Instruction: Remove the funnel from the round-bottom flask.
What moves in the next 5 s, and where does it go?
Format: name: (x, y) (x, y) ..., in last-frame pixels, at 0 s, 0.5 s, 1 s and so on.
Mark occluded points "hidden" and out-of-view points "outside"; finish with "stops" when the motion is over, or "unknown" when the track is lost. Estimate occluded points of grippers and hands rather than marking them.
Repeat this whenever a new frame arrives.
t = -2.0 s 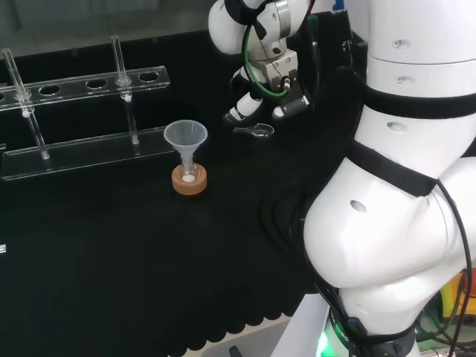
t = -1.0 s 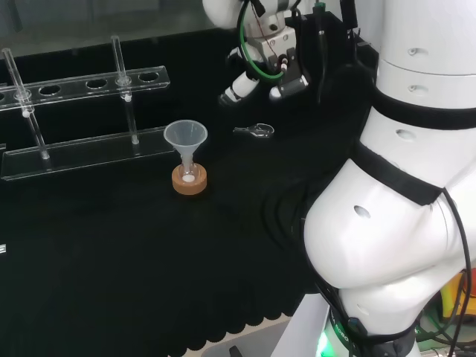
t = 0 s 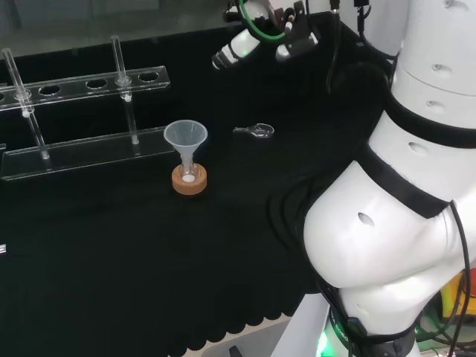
robot's hand: (223, 38) (222, 23) (222, 33) (210, 49) (202, 65) (191, 86) (175, 89) (166, 102) (159, 112) (156, 123) (150, 123)

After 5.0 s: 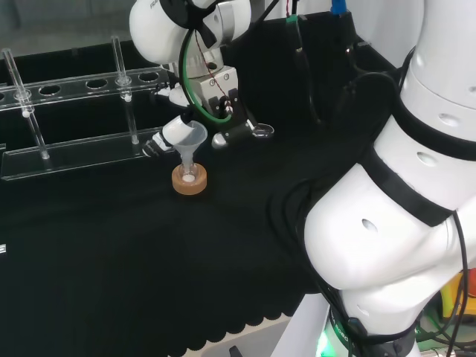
robot's hand: (150, 123) (159, 124) (162, 108) (166, 116) (169, 127) (171, 126) (170, 123) (181, 132) (184, 136) (176, 133) (177, 135)

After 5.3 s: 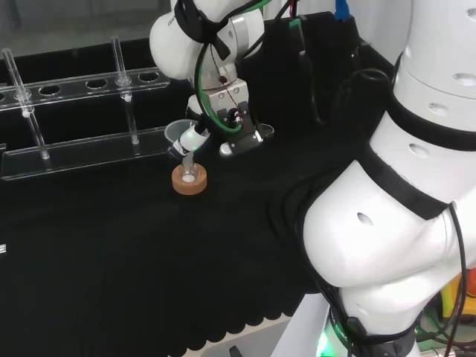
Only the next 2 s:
translucent plastic funnel: (186, 139) (186, 135) (185, 133) (184, 126) (184, 116)
robot's hand: (179, 137) (179, 133) (190, 137) (187, 132) (189, 120)

